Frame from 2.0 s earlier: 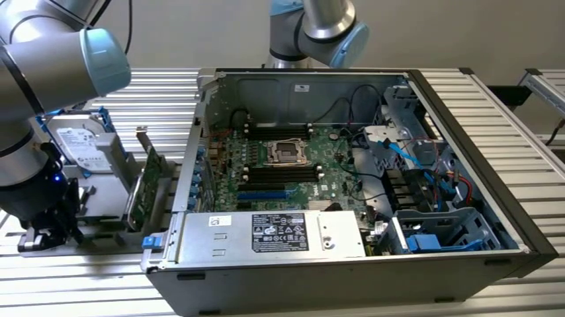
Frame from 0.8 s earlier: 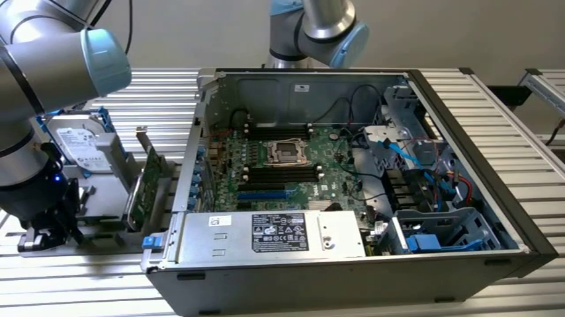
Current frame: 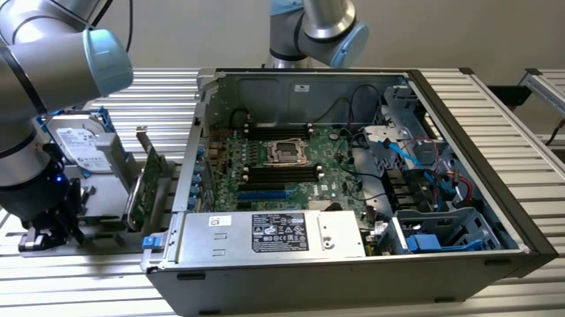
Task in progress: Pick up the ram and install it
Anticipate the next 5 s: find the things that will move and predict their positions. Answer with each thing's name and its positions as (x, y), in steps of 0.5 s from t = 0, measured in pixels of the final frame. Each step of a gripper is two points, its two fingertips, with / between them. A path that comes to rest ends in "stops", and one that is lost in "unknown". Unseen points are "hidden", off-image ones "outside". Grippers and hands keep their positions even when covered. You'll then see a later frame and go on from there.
green RAM stick: (75, 236) (75, 236) (75, 236) (75, 236) (73, 234) (69, 231) (62, 226) (56, 220) (51, 214) (56, 203) (64, 193)
gripper: (78, 243)/(77, 245) (78, 243)/(77, 245) (78, 243)/(77, 245) (78, 242)/(77, 245) (76, 240)/(75, 243) (72, 237)/(71, 239) (66, 231)/(65, 233) (60, 223)/(59, 226) (58, 215)/(57, 217) (64, 206)/(63, 208) (72, 195)/(71, 198)

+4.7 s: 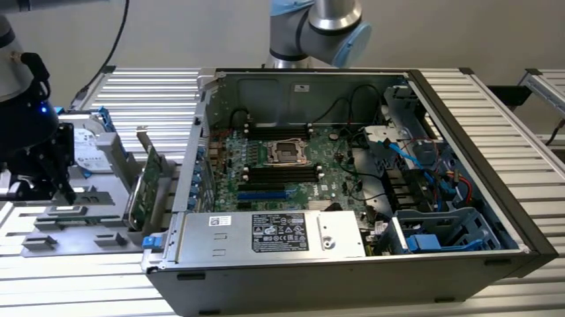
green RAM stick: (58, 199) (68, 189) (77, 178) (86, 167) (95, 156) (107, 146) (120, 137) (133, 128) (154, 125) (175, 125) (192, 125)
gripper: (67, 202)/(66, 204) (75, 192)/(74, 194) (84, 182)/(83, 184) (94, 171)/(92, 173) (104, 159)/(103, 161) (115, 146)/(114, 149) (128, 135)/(127, 137) (142, 130)/(141, 133) (164, 129)/(163, 132) (184, 129)/(183, 131) (201, 129)/(201, 131)

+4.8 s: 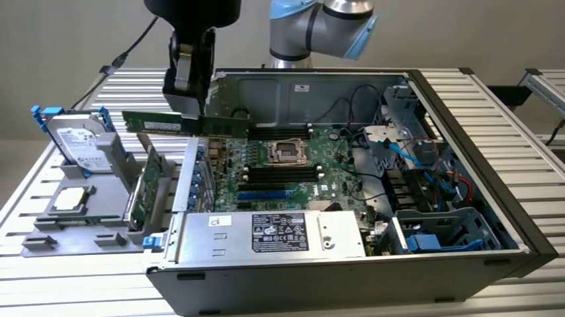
green RAM stick: (186, 125) (201, 125) (215, 124) (227, 123) (238, 121) (247, 118) (256, 115) (265, 113) (274, 110) (280, 108) (285, 106)
gripper: (195, 129)/(194, 131) (210, 129)/(209, 131) (223, 129)/(222, 131) (235, 128)/(234, 130) (245, 124)/(245, 126) (255, 119)/(255, 121) (262, 116)/(262, 118) (269, 114)/(270, 116) (278, 112)/(278, 113) (285, 107)/(286, 109) (293, 104)/(293, 105)

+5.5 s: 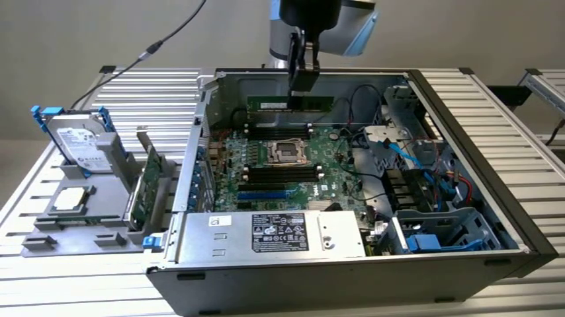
green RAM stick: (290, 104) (290, 107) (289, 109) (289, 112) (289, 114) (289, 114) (288, 115) (286, 117) (285, 119) (283, 122) (283, 125)
gripper: (293, 106)/(293, 107) (292, 108)/(293, 109) (292, 110)/(292, 111) (292, 113)/(292, 115) (292, 116)/(292, 117) (292, 116)/(292, 117) (292, 116)/(292, 117) (292, 116)/(292, 117) (288, 120)/(288, 121) (286, 124)/(286, 125) (286, 127)/(286, 129)

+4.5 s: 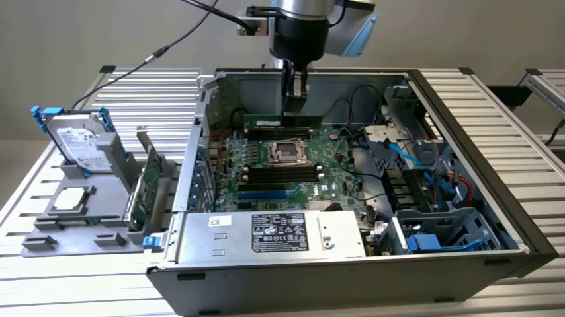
green RAM stick: (283, 122) (283, 125) (282, 129) (282, 134) (282, 139) (282, 143) (282, 148) (282, 152) (282, 156) (283, 160) (283, 163)
gripper: (286, 124)/(286, 125) (286, 127)/(286, 129) (285, 131)/(286, 133) (285, 135)/(285, 137) (285, 139)/(285, 140) (285, 144)/(285, 145) (285, 150)/(285, 151) (285, 153)/(286, 155) (285, 157)/(285, 158) (286, 162)/(286, 164) (286, 164)/(286, 166)

